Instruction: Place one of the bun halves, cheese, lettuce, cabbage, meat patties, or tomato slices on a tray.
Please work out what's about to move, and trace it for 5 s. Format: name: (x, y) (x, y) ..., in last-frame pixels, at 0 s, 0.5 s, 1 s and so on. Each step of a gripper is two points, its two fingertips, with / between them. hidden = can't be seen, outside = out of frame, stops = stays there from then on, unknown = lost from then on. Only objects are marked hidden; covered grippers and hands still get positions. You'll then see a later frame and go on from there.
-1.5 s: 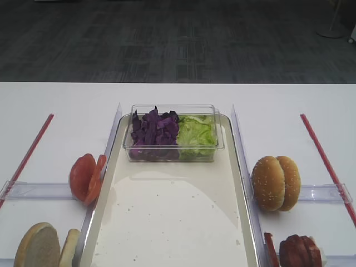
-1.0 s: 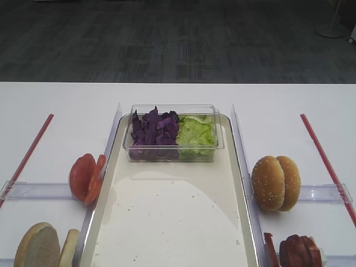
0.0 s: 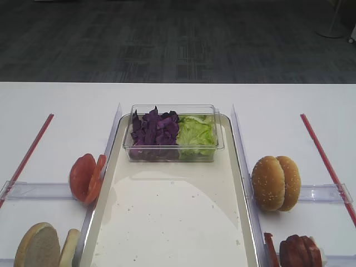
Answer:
black gripper: outside outside outside outside outside outside (44, 255)/(12, 245) (78, 263)/(47, 253) (87, 256)/(57, 245) (85, 260)/(59, 251) (77, 260)/(65, 255)

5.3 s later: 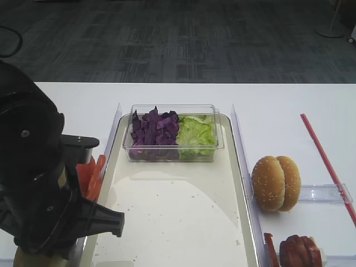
plain bun half: (63, 257) (61, 257) (62, 249) (62, 247) (85, 241) (128, 222) (164, 201) (182, 185) (190, 194) (191, 208) (186, 218)
black gripper: (67, 259)/(60, 256) (65, 258)/(58, 255) (65, 245)/(59, 243) (65, 242)/(59, 239) (88, 234)/(81, 233) (128, 213)/(121, 213) (159, 190)/(153, 192) (170, 172)/(166, 177) (176, 180)/(172, 187) (178, 194)/(174, 201) (174, 205)/(171, 211)

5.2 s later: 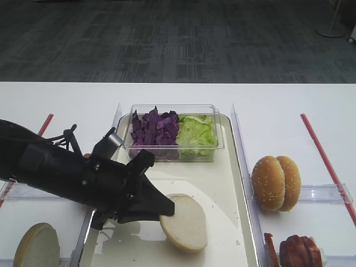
plain bun half: (184, 222) (178, 221) (177, 221) (176, 224) (179, 227) (182, 228) stops
black gripper: (172, 209)/(169, 215) (168, 208)/(164, 214) (167, 209)/(164, 215) (176, 202)/(154, 218) (179, 200)/(152, 220) (180, 202)/(152, 222) (176, 202)/(147, 218) (157, 189)/(125, 199) (116, 175)/(86, 180) (55, 177)/(23, 176) (21, 183)/(0, 180)

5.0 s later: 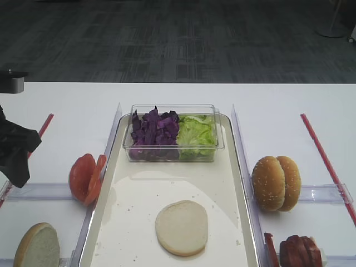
black gripper: (23, 183)/(0, 181) (2, 177)/(0, 175) (0, 169)/(0, 167) outside outside outside outside outside outside outside outside

